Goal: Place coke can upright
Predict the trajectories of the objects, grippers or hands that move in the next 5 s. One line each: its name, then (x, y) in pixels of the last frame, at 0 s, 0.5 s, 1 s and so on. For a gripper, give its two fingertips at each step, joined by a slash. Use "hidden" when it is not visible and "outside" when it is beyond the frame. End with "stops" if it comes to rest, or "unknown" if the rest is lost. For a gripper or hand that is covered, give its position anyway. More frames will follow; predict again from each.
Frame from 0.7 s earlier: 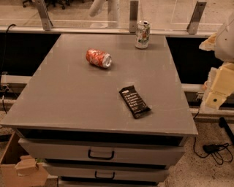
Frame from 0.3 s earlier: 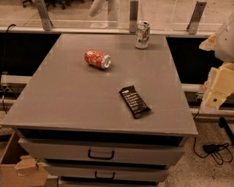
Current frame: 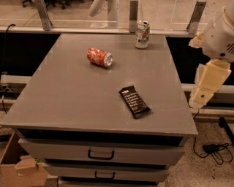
red coke can: (100, 57) (99, 58) (98, 59) (98, 59) (98, 59) (98, 59) (98, 59) (97, 58) (95, 57) (98, 56) (108, 58)
robot gripper: (195, 106)/(190, 44) (152, 91)/(155, 36) (116, 75)/(122, 28) (108, 73)/(116, 29) (102, 71)/(112, 32) (95, 70)/(109, 35) (89, 69)/(106, 39) (87, 63)/(101, 42) (84, 57)/(95, 45) (87, 54)/(97, 43) (99, 54)/(108, 44)

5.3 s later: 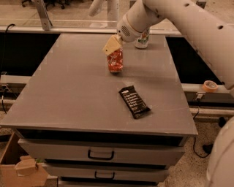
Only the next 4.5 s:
robot gripper: (107, 54)/(115, 45) (108, 56)/(116, 46) (109, 57)/(117, 46) (111, 59)/(119, 49) (111, 61)/(119, 50) (108, 64)/(122, 44) (105, 68)/(125, 37) (133, 56)/(156, 24) (162, 45)/(187, 12) (186, 39)/(223, 3)

